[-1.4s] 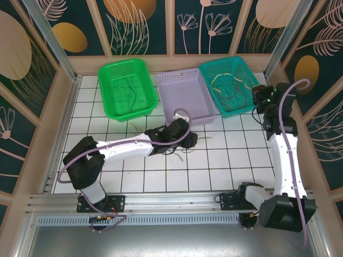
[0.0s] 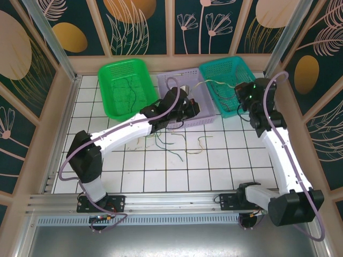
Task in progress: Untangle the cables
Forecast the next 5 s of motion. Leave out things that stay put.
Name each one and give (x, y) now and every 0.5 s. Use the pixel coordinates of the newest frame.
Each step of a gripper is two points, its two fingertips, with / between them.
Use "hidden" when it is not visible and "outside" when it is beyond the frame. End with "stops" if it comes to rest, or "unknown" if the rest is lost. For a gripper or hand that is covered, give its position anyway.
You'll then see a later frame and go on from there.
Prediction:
yellow cable: (212, 85) (215, 92) (218, 99) (221, 106) (167, 84) (130, 67) (160, 69) (168, 89) (172, 98) (174, 102) (174, 102)
robot's left gripper: (198, 107)/(198, 107) (204, 130)/(204, 130) (203, 126)/(203, 126) (202, 121)/(202, 121) (159, 90)/(159, 90) (133, 84)/(133, 84) (159, 88)/(159, 88) (174, 103)/(175, 102) (175, 101)/(182, 91) (165, 120)/(175, 114) (169, 129)/(179, 126)
robot's right gripper: (239, 87)/(239, 87) (242, 67)/(242, 67) (241, 64)/(241, 64) (252, 48)/(257, 59) (256, 45)/(263, 57) (223, 76)/(231, 85) (232, 75)/(240, 84) (236, 78)/(244, 87) (226, 95)/(235, 103) (205, 138)/(214, 144) (197, 142)/(203, 146)

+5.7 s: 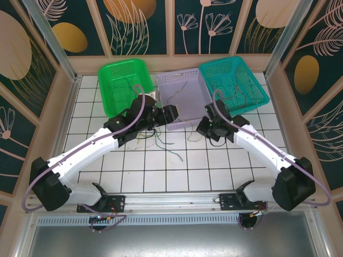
yellow cable: (191, 128) (186, 119) (185, 119) (191, 114) (203, 107) (212, 82) (207, 77) (193, 88) (193, 87) (182, 87) (183, 94)
robot's left gripper: (165, 115)/(176, 111) (161, 108)/(175, 107) (159, 105)/(172, 104) (157, 98)/(157, 98) (161, 110)/(161, 110) (158, 110)/(159, 104) (171, 90)/(174, 78) (187, 100)/(194, 91) (193, 95)/(193, 95) (175, 88)/(175, 88) (177, 95)/(177, 95)
robot's right gripper: (201, 131)/(201, 131) (197, 120)/(197, 120) (194, 121)/(194, 122) (212, 113)/(212, 114) (236, 93)/(236, 94) (235, 88)/(235, 88) (230, 89)/(230, 89) (218, 95)/(218, 95) (215, 100)/(215, 102) (237, 93)/(240, 107) (235, 97)/(238, 110)

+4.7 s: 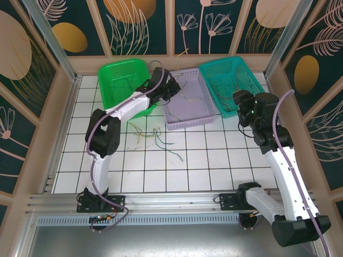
yellow cable: (185, 88) (180, 100) (179, 105) stops
green cable: (164, 145) (164, 145) (164, 145) (164, 145) (164, 145) (164, 145) (167, 138) (173, 127) (180, 109) (187, 92) (187, 90)
robot's left gripper: (178, 88)/(178, 88) (174, 102)/(179, 99) (167, 99)/(175, 95) (147, 123)/(155, 119) (143, 135)/(151, 131) (143, 137)/(150, 132) (143, 140)/(150, 134) (144, 133)/(152, 125) (153, 108)/(157, 102) (174, 96)/(176, 91) (184, 95)/(186, 90)
robot's right gripper: (236, 95)/(240, 108) (233, 98)/(236, 111) (231, 99)/(235, 110) (188, 136)/(198, 139) (172, 159)/(182, 154) (175, 159)/(179, 157) (177, 157)/(177, 157) (184, 150)/(184, 150) (189, 129)/(189, 129) (187, 108)/(187, 108) (187, 103)/(187, 103)

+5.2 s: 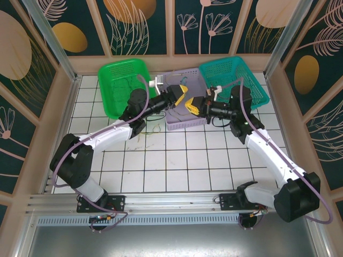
green cable: (186, 90) (187, 93) (187, 95) (188, 93) (189, 91) (187, 92) (185, 95) (184, 107) (182, 118) (182, 114) (175, 111)
robot's left gripper: (184, 94)/(186, 89) (185, 93)/(187, 89) (184, 94)/(186, 89) (177, 98)/(178, 90) (182, 94)/(181, 86) (186, 92)/(185, 86) (187, 90)/(187, 89) (174, 96)/(174, 96) (151, 100)/(151, 100) (152, 100)/(152, 100) (154, 103)/(154, 103)
robot's right gripper: (186, 104)/(186, 104) (186, 107)/(186, 107) (187, 109)/(187, 110) (188, 108)/(188, 108) (188, 106)/(188, 106) (187, 107)/(187, 107) (184, 108)/(184, 108) (192, 115)/(192, 115) (199, 140)/(199, 140) (201, 124)/(206, 128) (197, 109)/(205, 113)

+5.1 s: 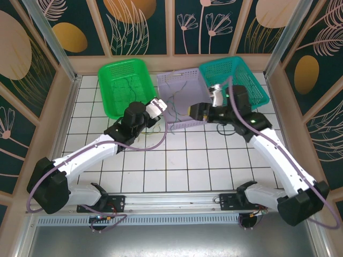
green cable: (174, 111) (176, 116) (176, 112) (174, 102) (175, 106) (173, 110) (173, 116) (177, 108) (169, 92) (162, 89) (156, 92)
robot's left gripper: (155, 104)/(155, 104) (157, 105)/(157, 105) (156, 104)/(157, 104) (156, 88)/(167, 79) (169, 103)/(170, 88) (162, 89)/(162, 89) (158, 76)/(167, 75) (147, 74)/(156, 70) (152, 90)/(159, 85) (156, 97)/(166, 100) (164, 97)/(164, 97)
robot's right gripper: (189, 111)/(198, 112) (176, 110)/(184, 107) (177, 108)/(177, 108) (185, 107)/(186, 107) (181, 112)/(182, 112) (173, 117)/(174, 117) (171, 124)/(171, 124) (181, 113)/(181, 113) (171, 90)/(171, 90) (162, 83)/(162, 83) (158, 89)/(158, 89)

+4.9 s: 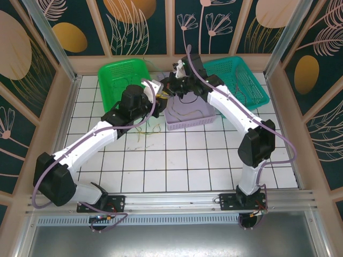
green cable: (159, 92) (143, 92) (136, 90) stops
yellow cable: (144, 131) (144, 131) (144, 131) (144, 131) (144, 131) (144, 131) (144, 131) (144, 131) (148, 131) (160, 127) (165, 124)
robot's left gripper: (162, 96)/(166, 98) (155, 92)/(155, 92) (136, 77)/(136, 77) (136, 81)/(142, 79) (128, 85)/(137, 81) (131, 125)/(140, 118) (132, 128)/(138, 122) (134, 125)/(136, 123) (137, 121)/(137, 121) (158, 112)/(158, 112) (165, 109)/(165, 109)
robot's right gripper: (158, 89)/(158, 89) (162, 85)/(170, 92) (190, 81)/(198, 88) (192, 86)/(200, 93) (192, 100)/(200, 105) (178, 120)/(187, 125) (179, 119)/(188, 124) (180, 119)/(189, 123) (183, 121)/(192, 125) (186, 121)/(195, 123) (177, 129)/(183, 129)

